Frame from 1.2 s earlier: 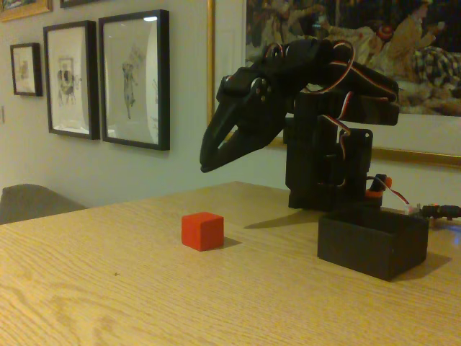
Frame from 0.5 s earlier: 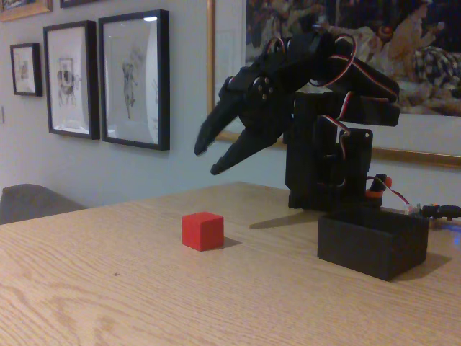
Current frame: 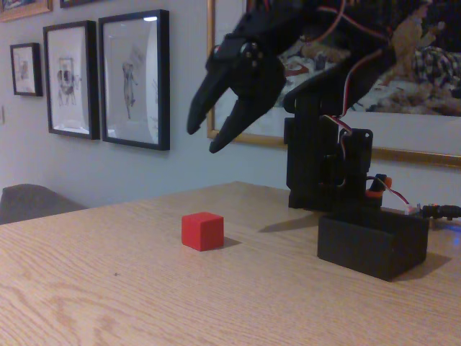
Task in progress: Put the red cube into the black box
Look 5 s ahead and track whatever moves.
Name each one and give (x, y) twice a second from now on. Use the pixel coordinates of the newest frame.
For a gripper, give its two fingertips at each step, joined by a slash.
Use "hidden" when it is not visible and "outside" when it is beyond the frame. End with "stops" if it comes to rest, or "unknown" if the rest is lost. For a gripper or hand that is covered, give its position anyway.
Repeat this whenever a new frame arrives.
red cube: (202, 231) (202, 231) (202, 231) (207, 206) (262, 164) (338, 165) (373, 189) (380, 202) (380, 216) (377, 236) (376, 247)
black robot gripper: (190, 133)/(212, 151) (184, 184)/(218, 193) (182, 224)/(220, 225) (191, 211)/(223, 208) (256, 173)/(270, 169) (347, 177)/(335, 172) (389, 203)/(362, 196) (394, 217)/(367, 209) (379, 205)/(358, 197) (354, 179)/(341, 173) (316, 163)/(311, 161)

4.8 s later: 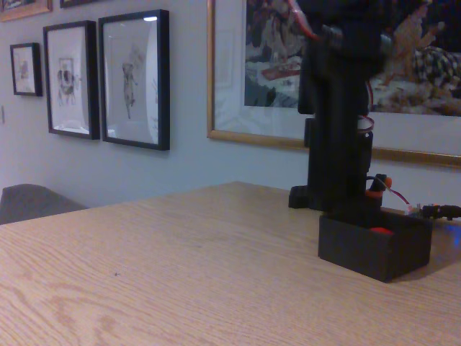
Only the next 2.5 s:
black robot gripper: (339, 163)/(331, 159) (282, 164)/(281, 165) (225, 164)/(230, 172) (234, 178)/(238, 183) stops

